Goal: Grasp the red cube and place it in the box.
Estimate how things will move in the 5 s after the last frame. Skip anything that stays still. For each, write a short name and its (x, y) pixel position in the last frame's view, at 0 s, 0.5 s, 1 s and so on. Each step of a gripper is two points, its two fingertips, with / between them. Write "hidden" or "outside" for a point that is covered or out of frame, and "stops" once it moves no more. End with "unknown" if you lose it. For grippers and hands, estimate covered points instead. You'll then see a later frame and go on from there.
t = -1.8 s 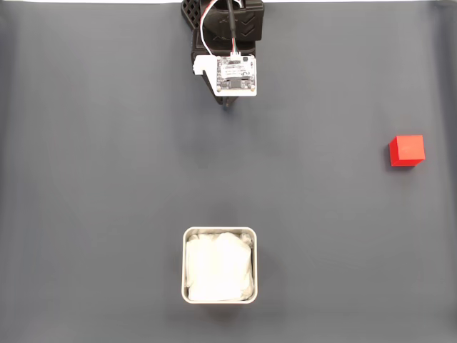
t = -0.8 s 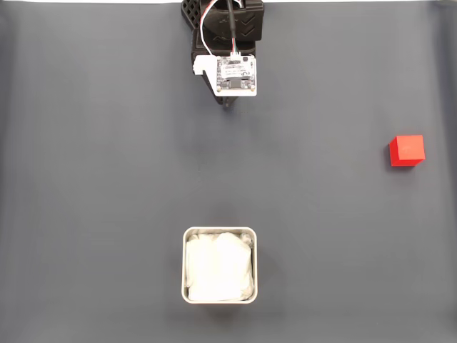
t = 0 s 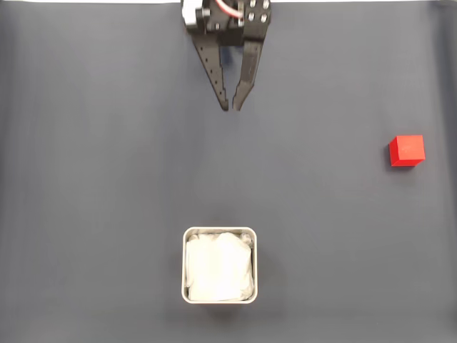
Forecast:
black robot gripper: (226, 109)/(237, 109) (247, 115)/(259, 114) (289, 114)/(300, 112) (330, 105)/(341, 101) (362, 93)/(378, 81) (385, 90)/(414, 58) (395, 104)/(430, 57) (398, 123)/(433, 71) (401, 138)/(434, 85) (398, 148)/(432, 97) (395, 158)/(430, 108)

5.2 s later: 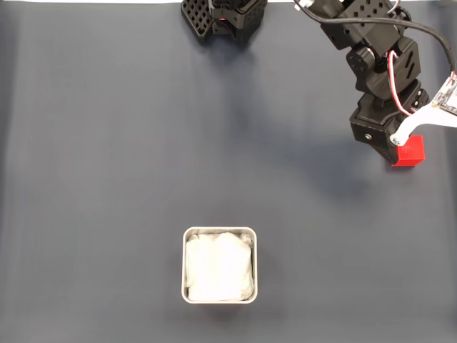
red cube: (407, 151) (407, 151) (407, 151) (407, 151) (407, 151) (406, 150) (403, 149) (403, 146) (403, 143) stops
black robot gripper: (394, 162)/(429, 113) (400, 168)/(434, 119) (405, 173)/(438, 124) (410, 176)/(442, 128) (413, 171)/(445, 124) (407, 169)/(438, 122) (400, 164)/(433, 118) (400, 160)/(435, 111) (399, 156)/(430, 111) (397, 154)/(421, 120) (398, 154)/(420, 123)

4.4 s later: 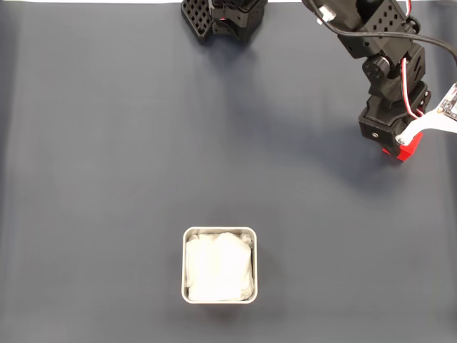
red cube: (403, 141) (403, 141) (403, 141) (407, 142) (409, 151) (384, 179) (348, 207) (306, 224) (263, 242) (233, 256) (223, 264)
black robot gripper: (397, 154)/(421, 119) (398, 154)/(420, 122) (399, 153)/(419, 125) (403, 154)/(422, 128) (402, 163)/(425, 138) (372, 190)/(401, 169) (332, 215)/(366, 200) (288, 231)/(325, 223) (244, 247)/(284, 246) (214, 259)/(255, 263) (204, 266)/(244, 272)

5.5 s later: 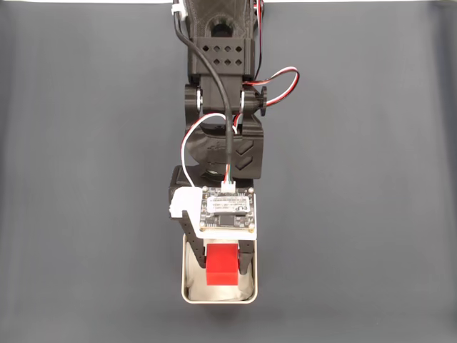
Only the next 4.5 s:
red cube: (222, 264) (223, 264) (220, 273) stops
black robot gripper: (204, 267)/(243, 273) (204, 267)/(244, 273) (204, 266)/(293, 256) (204, 266)/(306, 251) (204, 267)/(307, 250) (210, 264)/(257, 260) (220, 204)/(233, 206) (225, 129)/(233, 130) (222, 105)/(228, 108) (221, 105)/(228, 107)

